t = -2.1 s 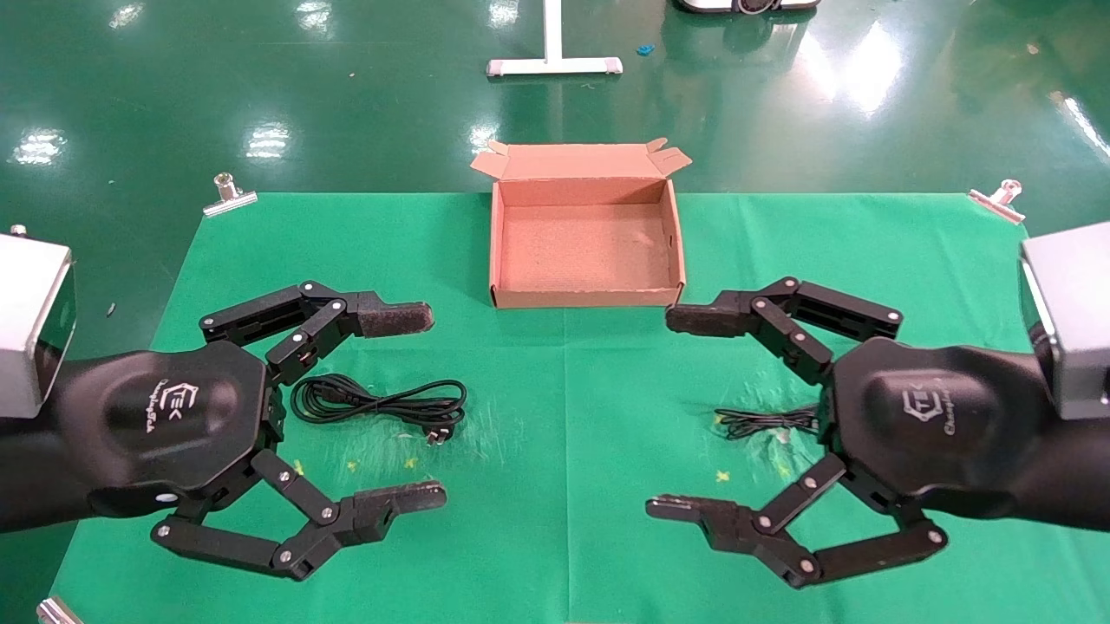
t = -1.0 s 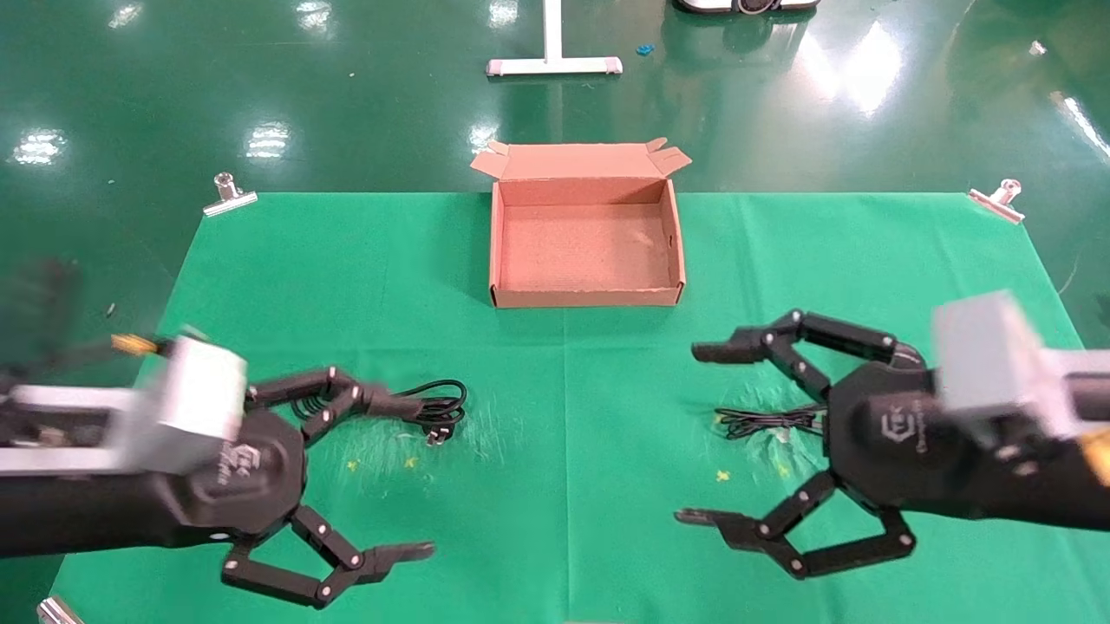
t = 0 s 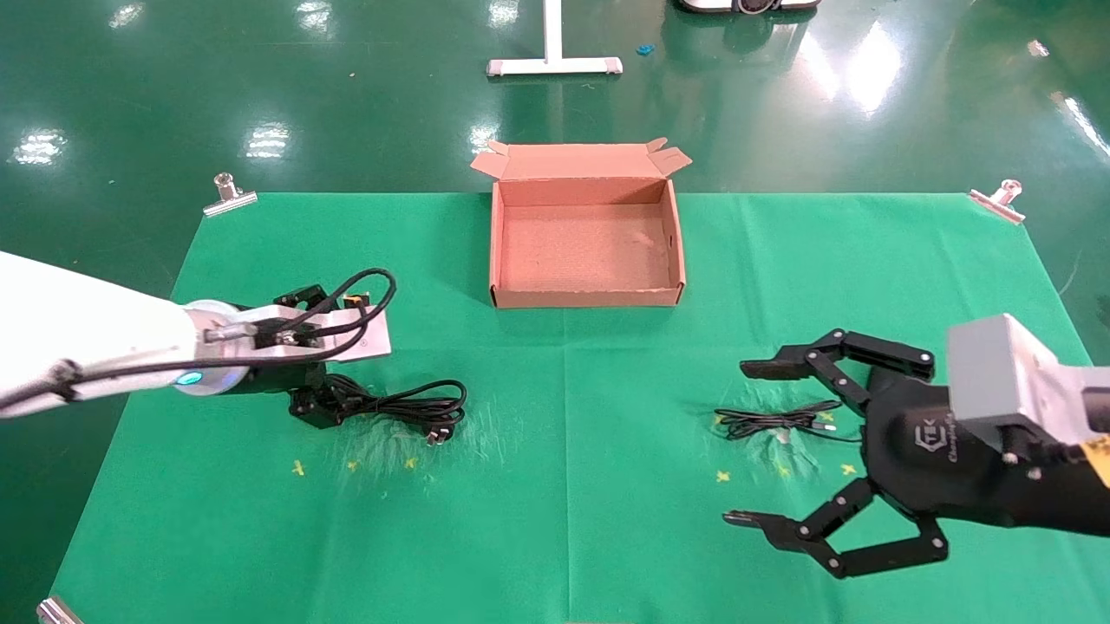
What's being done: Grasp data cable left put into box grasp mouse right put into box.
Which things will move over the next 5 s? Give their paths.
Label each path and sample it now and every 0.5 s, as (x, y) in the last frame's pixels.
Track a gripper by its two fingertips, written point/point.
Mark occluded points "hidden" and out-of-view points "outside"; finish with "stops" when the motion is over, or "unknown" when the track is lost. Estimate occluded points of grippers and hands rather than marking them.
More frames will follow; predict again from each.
coiled black power cable: (380, 406) (384, 409) (385, 409) (384, 408) (384, 408) (383, 407) (383, 407) (384, 405) (388, 395) (392, 384) (417, 358)
robot's left gripper: (356, 410)/(353, 343) (360, 404)/(350, 338) (372, 417)/(362, 351) (385, 417)/(374, 352) (385, 414)/(375, 349) (385, 414)/(375, 349) (385, 414)/(375, 349) (385, 412)/(376, 351) (387, 403)/(380, 358) (387, 391)/(384, 371) (417, 363)/(415, 354)
robot's right gripper: (746, 500)/(757, 388) (746, 502)/(759, 391) (746, 507)/(757, 397) (758, 506)/(770, 397) (778, 506)/(790, 413) (787, 463)/(803, 391) (771, 437)/(790, 373) (770, 436)/(789, 374) (775, 433)/(790, 383) (781, 422)/(789, 399) (802, 390)/(805, 384)

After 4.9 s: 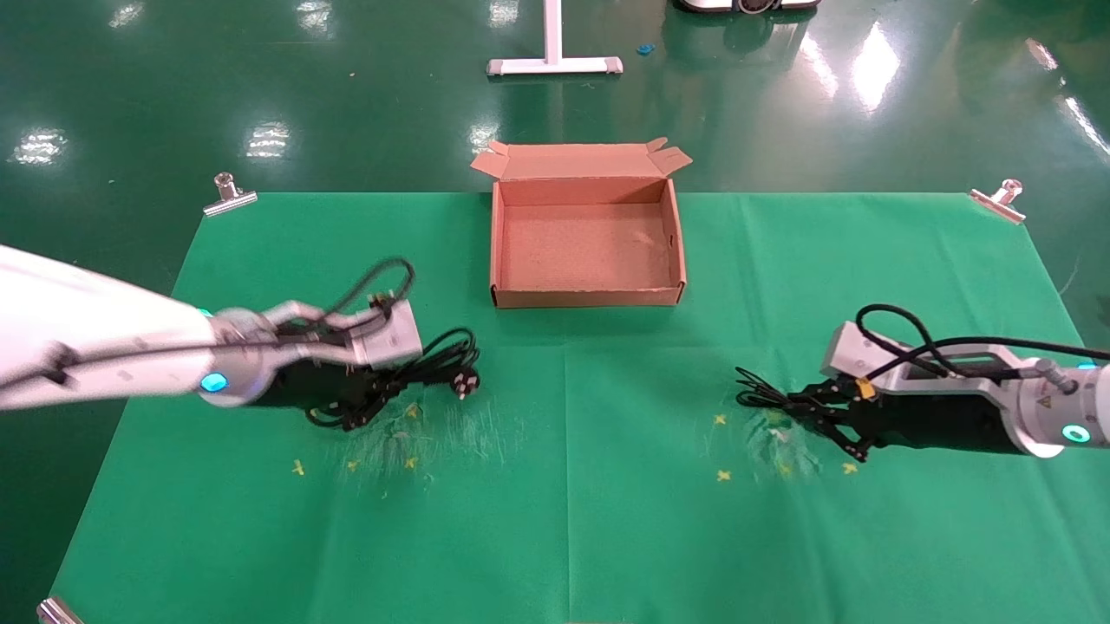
coiled black power cable: (395, 376) (503, 287) (589, 221) (583, 249) (581, 262) stops
black wired mouse: (839, 392) (889, 349) (914, 298) (847, 211) (717, 177) (589, 215) (582, 246) (581, 254) stops
robot's left gripper: (405, 376)/(404, 366) (508, 275)/(506, 265) (580, 236)/(579, 227) (542, 225)/(538, 208) (378, 220)/(360, 181) (362, 238)/(331, 178) (361, 242)/(326, 176) (362, 243)/(326, 176) (362, 243)/(326, 176) (362, 243)/(326, 176) (370, 263)/(335, 198)
robot's right gripper: (798, 401)/(801, 393) (843, 324)/(846, 320) (951, 264)/(954, 260) (915, 158)/(919, 154) (739, 104)/(742, 99) (593, 163)/(595, 159) (635, 213)/(637, 209) (628, 221)/(635, 206) (619, 262)/(639, 220) (623, 308)/(653, 239) (642, 373)/(669, 277)

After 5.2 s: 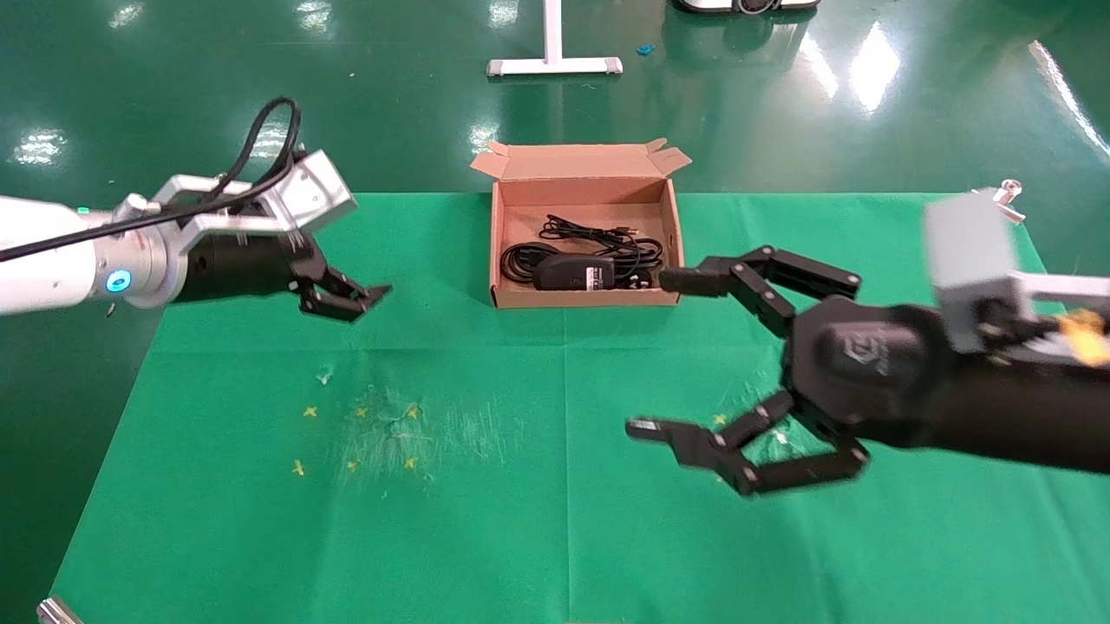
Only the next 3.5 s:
robot's left gripper: (383, 293)/(350, 230) (428, 371)/(400, 306) (463, 425)/(439, 346) (459, 463)/(444, 351) (414, 489)/(408, 340) (420, 486)/(413, 341) stops
robot's right gripper: (655, 413)/(677, 301) (679, 484)/(690, 344) stops

